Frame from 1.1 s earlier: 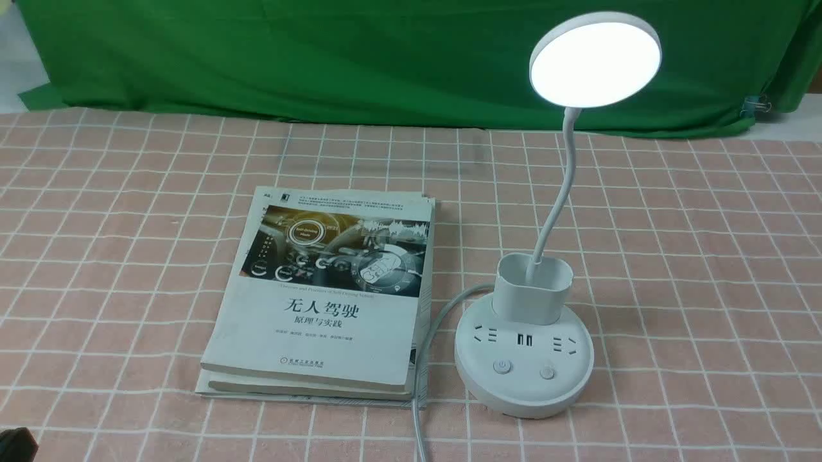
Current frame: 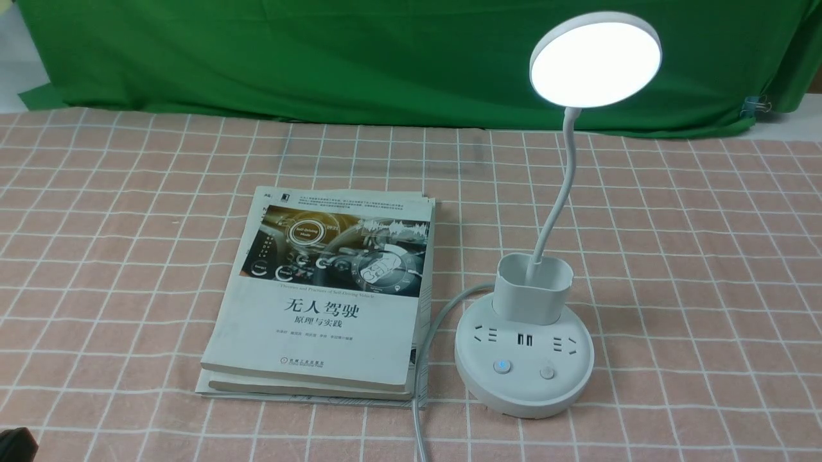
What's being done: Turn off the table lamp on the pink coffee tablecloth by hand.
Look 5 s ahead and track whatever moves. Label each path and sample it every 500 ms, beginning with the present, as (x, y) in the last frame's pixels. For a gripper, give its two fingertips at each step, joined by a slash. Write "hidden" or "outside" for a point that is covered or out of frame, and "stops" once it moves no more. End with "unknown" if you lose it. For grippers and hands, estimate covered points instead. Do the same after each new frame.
robot's right gripper: outside outside outside outside (645, 405)/(649, 403) (539, 361)/(544, 359) (533, 331)/(537, 330) (530, 343)/(534, 342) (529, 330)/(533, 329) (529, 330)/(533, 328) (528, 337)/(532, 336)

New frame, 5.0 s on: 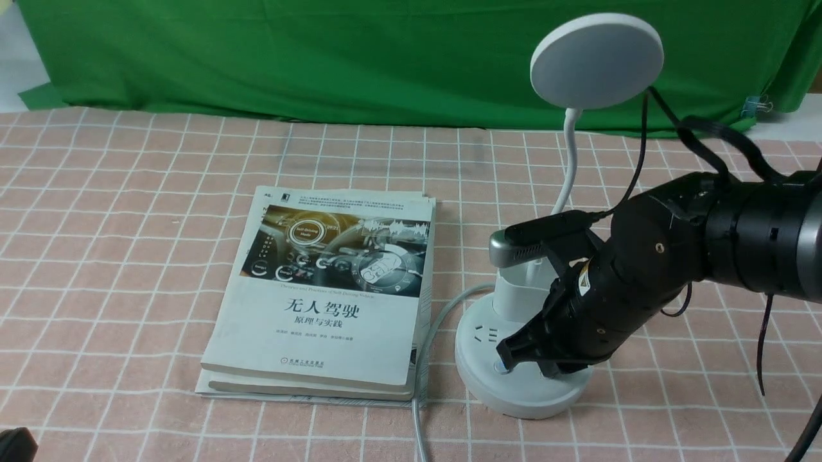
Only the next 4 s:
robot's right gripper: (528, 340)/(531, 339) (547, 327)/(551, 325) (654, 343)/(661, 340) (748, 309)/(753, 308) outside outside outside stops

